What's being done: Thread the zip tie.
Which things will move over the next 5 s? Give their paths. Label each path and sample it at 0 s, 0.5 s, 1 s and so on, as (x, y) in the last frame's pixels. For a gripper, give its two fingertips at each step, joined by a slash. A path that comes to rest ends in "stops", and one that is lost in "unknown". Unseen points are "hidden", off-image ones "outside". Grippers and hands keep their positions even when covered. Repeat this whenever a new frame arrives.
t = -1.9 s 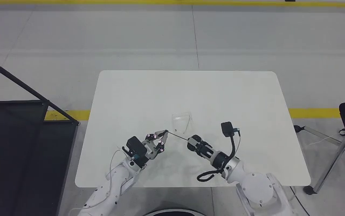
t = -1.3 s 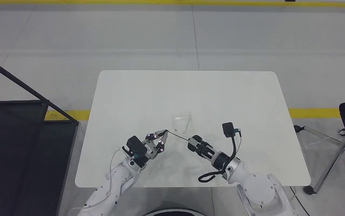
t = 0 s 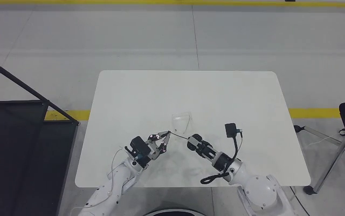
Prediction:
black zip tie: (180, 136) (181, 136) (181, 136) (181, 136) (178, 135) (178, 135) (178, 135) (178, 136) (177, 140) (176, 143) (176, 144)
robot's right gripper: (189, 138)/(189, 138) (190, 136)/(190, 137) (189, 136)/(189, 136) (189, 136)/(189, 136) (187, 136)/(187, 136) (185, 137)/(185, 137) (184, 137)/(184, 137) (188, 137)/(188, 137) (182, 138)/(182, 138) (184, 147)/(192, 150) (180, 150)/(188, 152)

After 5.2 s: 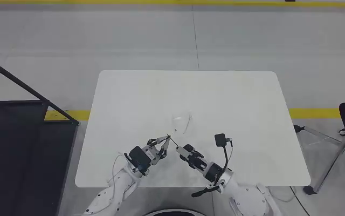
robot's left gripper: (170, 135)/(170, 135) (170, 135)/(171, 135) (172, 136)/(172, 136) (171, 136)/(172, 137) (171, 137)/(171, 137) (172, 138)/(173, 138) (171, 138)/(171, 139) (175, 142)/(175, 142) (175, 142)/(175, 142) (177, 144)/(177, 144) (176, 145)/(177, 146)

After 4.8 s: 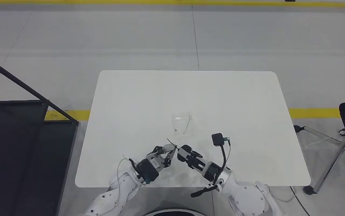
black zip tie: (176, 147) (173, 146) (171, 147) (167, 139) (166, 135) (167, 136) (168, 137) (170, 138) stops
robot's left gripper: (176, 145)/(177, 145) (173, 143)/(173, 143) (171, 144)/(171, 145) (167, 136)/(167, 136) (167, 133)/(167, 133) (166, 133)/(166, 133) (168, 134)/(168, 134) (171, 136)/(171, 136) stops
robot's right gripper: (178, 149)/(178, 149) (178, 148)/(181, 149) (192, 158)/(197, 156) (193, 154)/(195, 152) (195, 155)/(194, 148) (190, 149)/(187, 143) (180, 150)/(179, 144) (177, 151)/(177, 146) (178, 146)/(178, 142) (177, 147)/(176, 145) (176, 148)/(176, 146)

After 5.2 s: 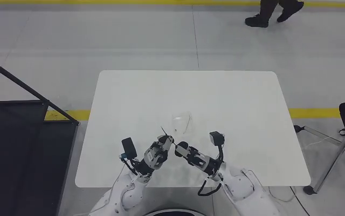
black zip tie: (170, 138) (171, 138) (171, 139) (174, 136) (174, 140) (175, 141) (176, 142) (174, 143) (173, 143) stops
robot's left gripper: (171, 135)/(171, 135) (171, 136)/(171, 136) (171, 136)/(174, 140) (158, 137)/(169, 161) (149, 142)/(152, 168) (156, 135)/(152, 146) (165, 141)/(152, 140) (167, 142)/(142, 132) (169, 144)/(153, 136) (170, 143)/(158, 138) (165, 141)/(164, 141)
robot's right gripper: (176, 147)/(176, 145) (176, 146)/(176, 146) (179, 145)/(179, 145) (182, 143)/(182, 143) (183, 149)/(183, 148) (185, 154)/(185, 154) (188, 151)/(188, 151) (189, 152)/(189, 152) (186, 152)/(186, 152) (184, 153)/(184, 153) (184, 154)/(184, 154)

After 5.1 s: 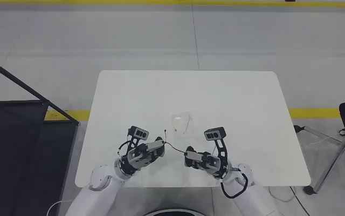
black zip tie: (172, 145) (182, 147) (181, 149) (181, 150) (180, 151) (178, 144) (174, 130) (182, 125) hidden hidden hidden
robot's left gripper: (164, 141)/(164, 141) (169, 144)/(168, 144) (169, 149)/(169, 149) (169, 145)/(162, 145) (137, 129)/(128, 136) (137, 130)/(130, 137) (147, 129)/(142, 134) (146, 129)/(140, 133) (146, 129)/(140, 132) (146, 128)/(140, 131) (146, 129)/(137, 133)
robot's right gripper: (185, 153)/(185, 153) (197, 148)/(196, 148) (207, 145)/(206, 145) (198, 150)/(198, 150) (190, 157)/(190, 157) (188, 153)/(188, 153) (178, 143)/(178, 142) (182, 134)/(182, 134) (181, 136)/(183, 134) (178, 137)/(184, 132) (181, 137)/(203, 122)

